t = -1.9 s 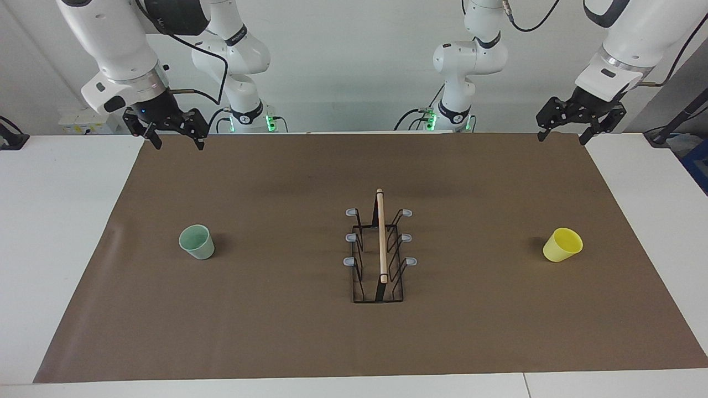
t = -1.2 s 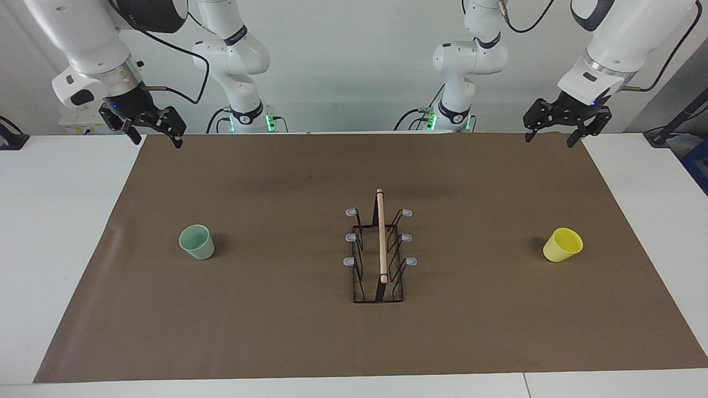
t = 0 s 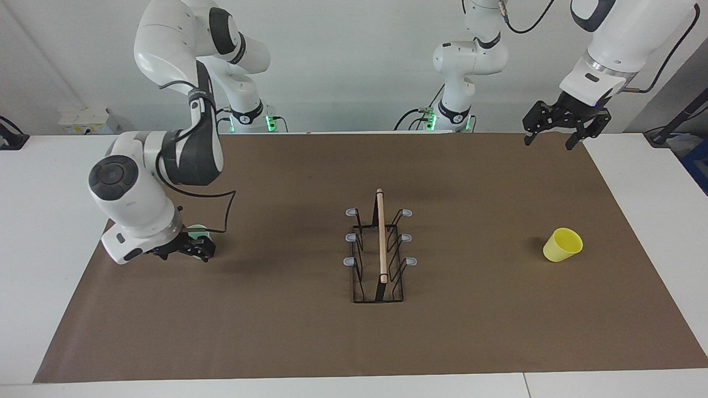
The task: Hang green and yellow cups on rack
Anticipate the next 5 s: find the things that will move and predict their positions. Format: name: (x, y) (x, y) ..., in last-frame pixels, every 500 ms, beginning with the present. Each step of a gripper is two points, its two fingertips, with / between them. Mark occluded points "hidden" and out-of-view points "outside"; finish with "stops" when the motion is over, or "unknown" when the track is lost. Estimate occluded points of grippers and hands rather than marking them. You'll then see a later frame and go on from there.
green cup: (197, 242) (197, 242) (197, 242) (197, 241) (194, 242) (191, 243) (199, 237) (222, 222) (253, 211) (296, 212) (329, 206)
robot's left gripper: (530, 142)/(568, 146) (543, 155)/(580, 156) (573, 201)/(606, 196) (587, 229)/(613, 219) (600, 251)/(613, 233) (612, 271)/(607, 245) (602, 269)/(588, 241) (583, 264)/(561, 239) (567, 262)/(545, 238) (563, 266)/(541, 244) (570, 263)/(552, 247)
robot's right gripper: (168, 257)/(206, 259) (187, 268)/(222, 256) (195, 263)/(216, 240) (194, 257)/(206, 232) (190, 263)/(198, 237) (189, 260)/(193, 241) (196, 254)/(206, 235) (213, 229)/(230, 211) (243, 218)/(261, 199) (287, 229)/(307, 208) (334, 223)/(352, 203)

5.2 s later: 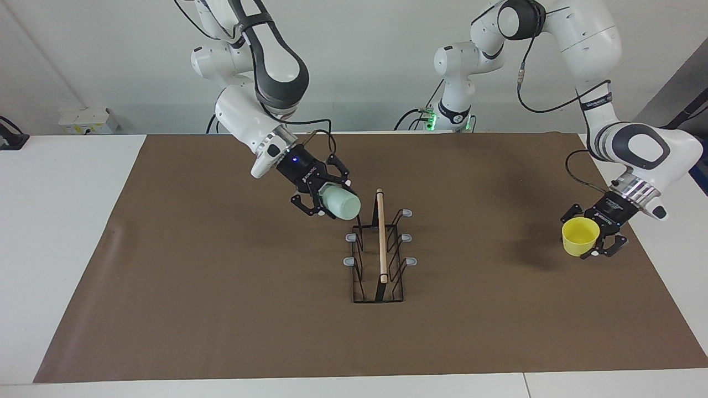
green cup: (340, 201) (346, 195) (349, 191) (353, 200) (355, 211) (353, 220) stops
yellow cup: (580, 235) (593, 231) (580, 234) (548, 228) (515, 220) (482, 210) (454, 197) (435, 195) (422, 203) (410, 210) (402, 218)
robot's left gripper: (583, 259)/(563, 243) (602, 255)/(581, 240) (594, 259)/(575, 243) (567, 252)/(559, 235) (534, 245)/(536, 229) (493, 231)/(504, 217) (457, 214)/(473, 201) (440, 211)/(456, 199) (430, 220)/(445, 207) (420, 223)/(435, 211) (412, 223)/(433, 205)
robot's right gripper: (336, 218)/(354, 198) (344, 212)/(361, 190) (351, 206)/(365, 183) (353, 216)/(367, 194) (358, 226)/(370, 205) (351, 231)/(368, 203) (335, 224)/(357, 198) (294, 231)/(318, 207) (257, 240)/(278, 217) (226, 247)/(248, 223) (206, 239)/(233, 216)

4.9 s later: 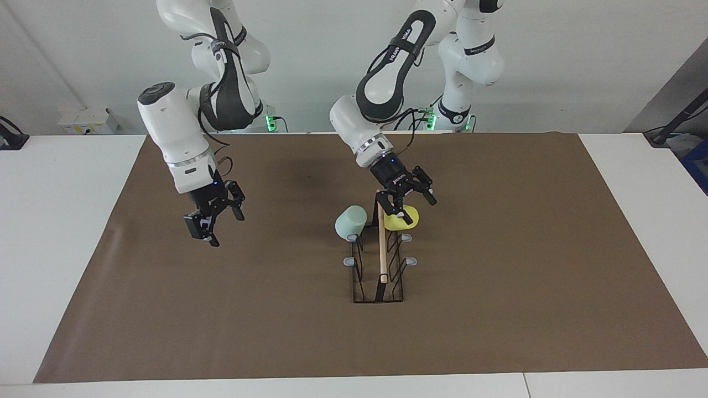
robot's left gripper: (413, 223)/(434, 206) (414, 214)/(438, 194) (451, 207)/(483, 187) (482, 194)/(519, 184) (527, 184)/(564, 184) (549, 165)/(587, 168) (542, 155)/(581, 159) (539, 137)/(579, 142) (534, 137)/(574, 143) stops
robot's right gripper: (215, 244)/(239, 221) (169, 209)/(207, 194) (154, 170)/(195, 170) (153, 158)/(191, 159) stops

